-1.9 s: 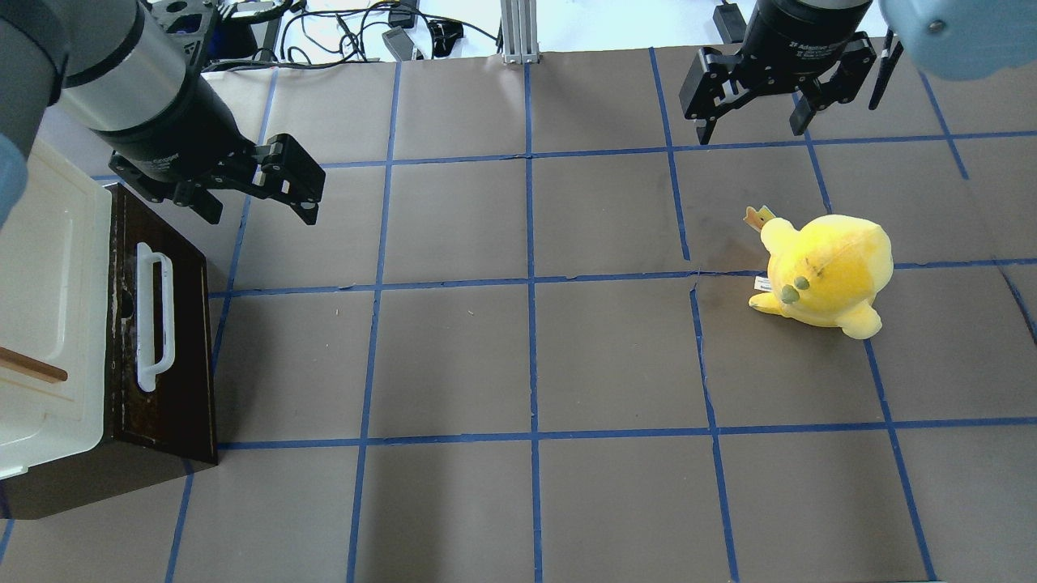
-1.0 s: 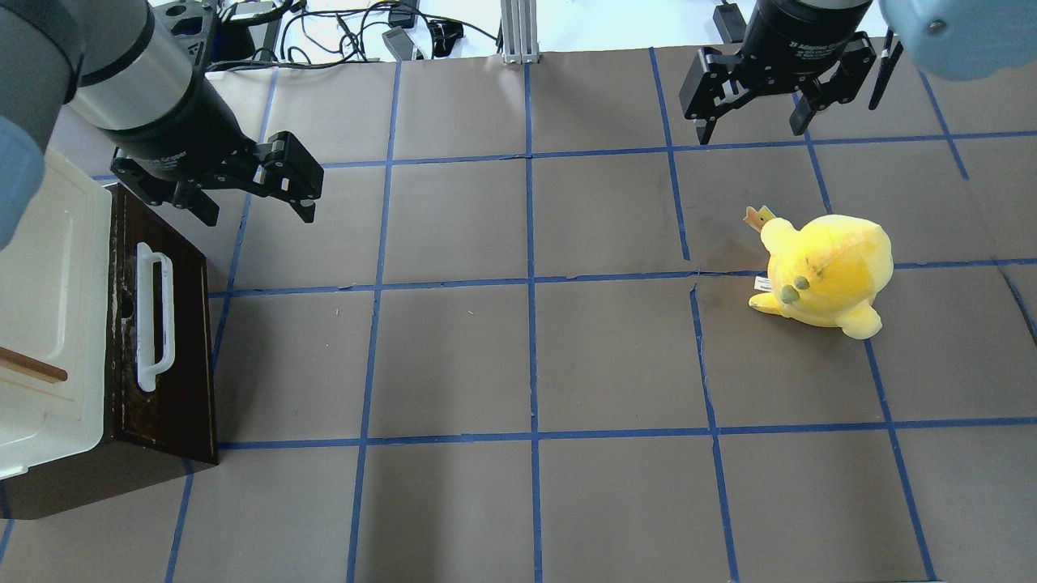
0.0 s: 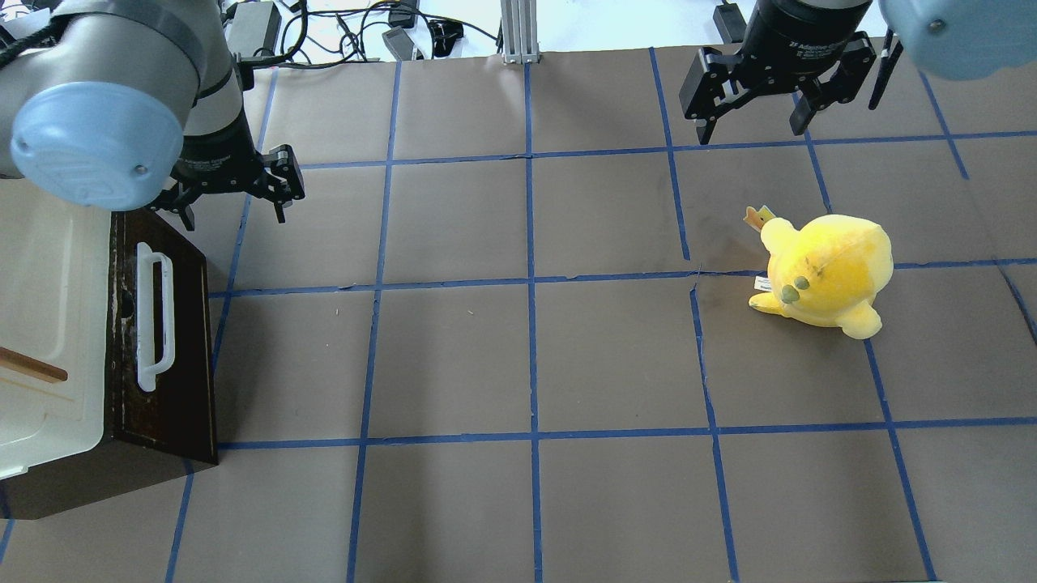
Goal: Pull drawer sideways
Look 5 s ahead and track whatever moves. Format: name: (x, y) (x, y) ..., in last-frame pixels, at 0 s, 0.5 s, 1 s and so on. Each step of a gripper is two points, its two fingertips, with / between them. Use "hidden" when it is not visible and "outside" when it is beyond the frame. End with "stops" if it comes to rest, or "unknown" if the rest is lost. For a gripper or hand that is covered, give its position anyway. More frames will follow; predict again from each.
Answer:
robot's left gripper: (200, 227)/(281, 219) (189, 248)/(264, 244) (177, 269)/(246, 278) (173, 279)/(239, 298) (153, 257)/(215, 288) (158, 269)/(220, 299) (155, 274)/(217, 305) (150, 276)/(212, 306) (141, 268)/(205, 301) (150, 276)/(211, 310) (164, 283)/(218, 319)

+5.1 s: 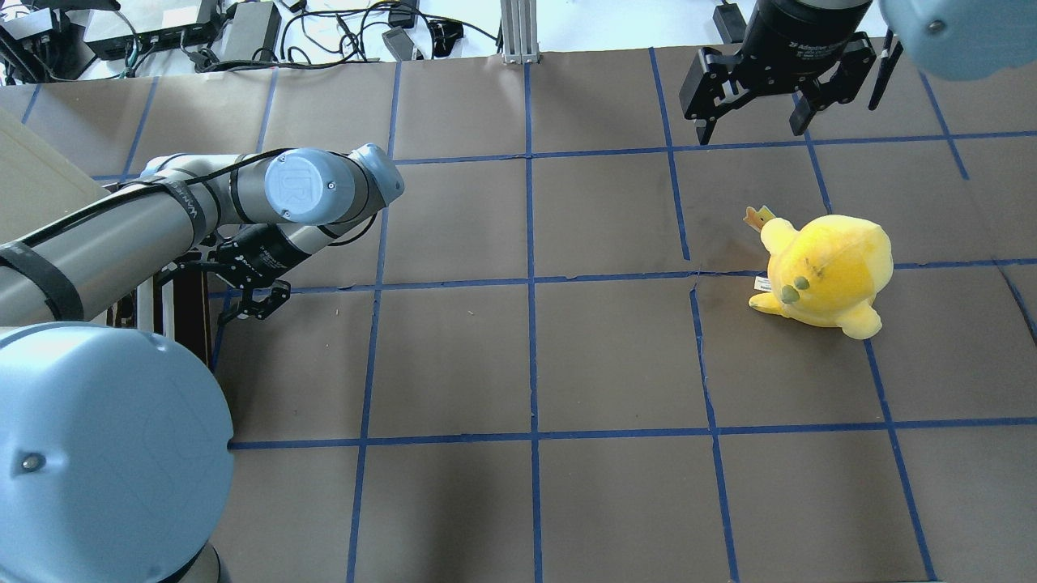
robot's left gripper: (164, 283)/(218, 319) (158, 277)/(209, 317) (147, 269)/(196, 312) (141, 263)/(190, 308) (138, 266)/(183, 307) (137, 273)/(173, 306) (143, 284)/(160, 299) (146, 286)/(160, 298) (147, 283)/(161, 295) (156, 288)/(158, 290) (159, 287)/(162, 289)

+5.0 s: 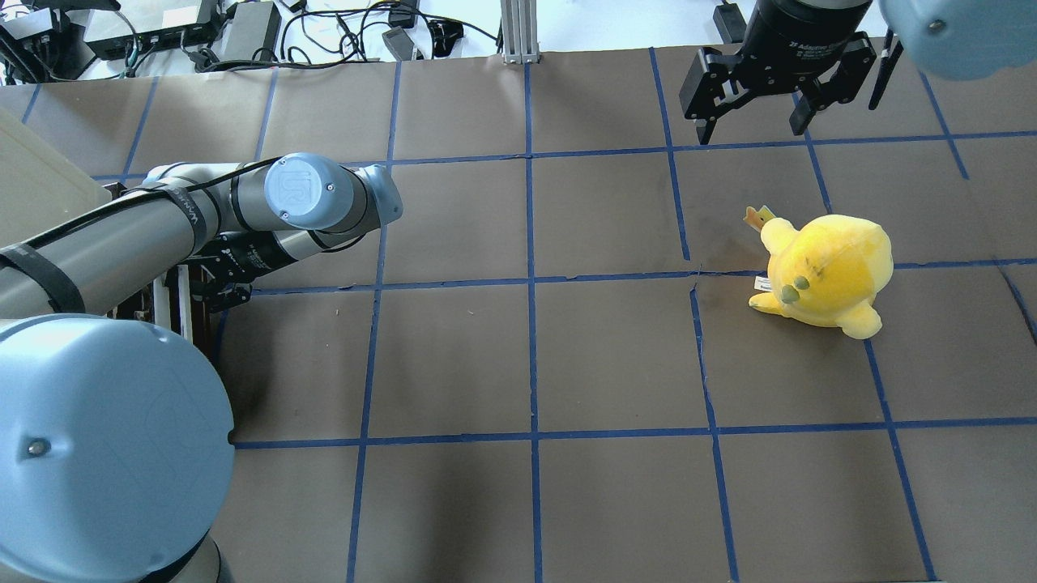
wooden drawer with white handle: (112, 319) (122, 318) (133, 316) (143, 315) (154, 314) (171, 311) (184, 308) stops
robot's left gripper: (159, 287)/(161, 289) (168, 284)/(170, 286) (180, 283)/(182, 285) (193, 278)/(196, 280) (210, 273)/(212, 274) (224, 268)/(226, 270) (237, 266)/(239, 268) (248, 263)/(252, 265) (236, 248)/(263, 273) (228, 224)/(272, 267) (218, 199)/(275, 239)

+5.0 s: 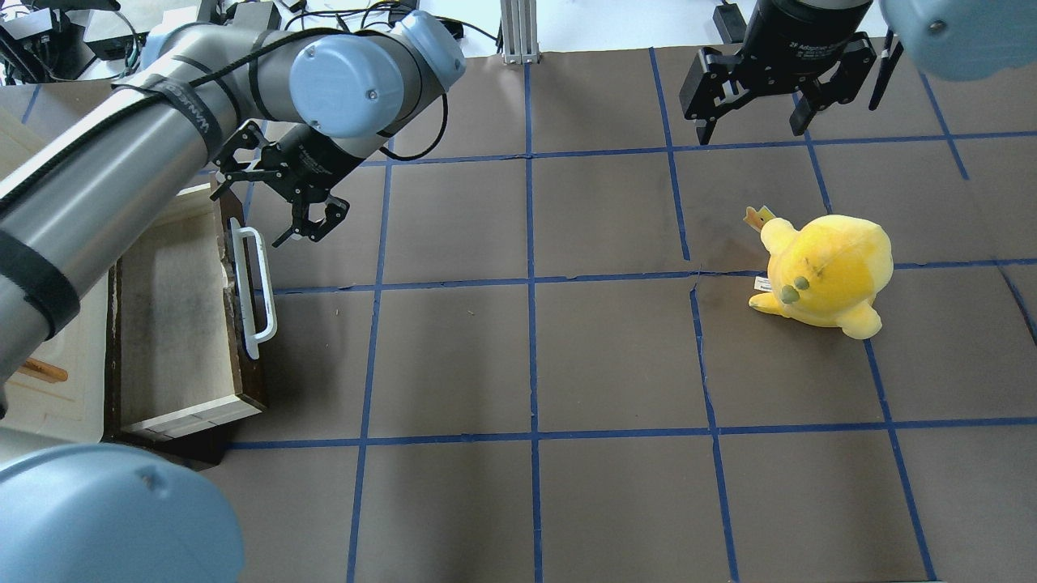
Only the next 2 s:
robot's left gripper: (218, 200)/(273, 241) (248, 194)/(317, 219) (252, 180)/(329, 198) (258, 157)/(330, 182) (274, 149)/(343, 166)

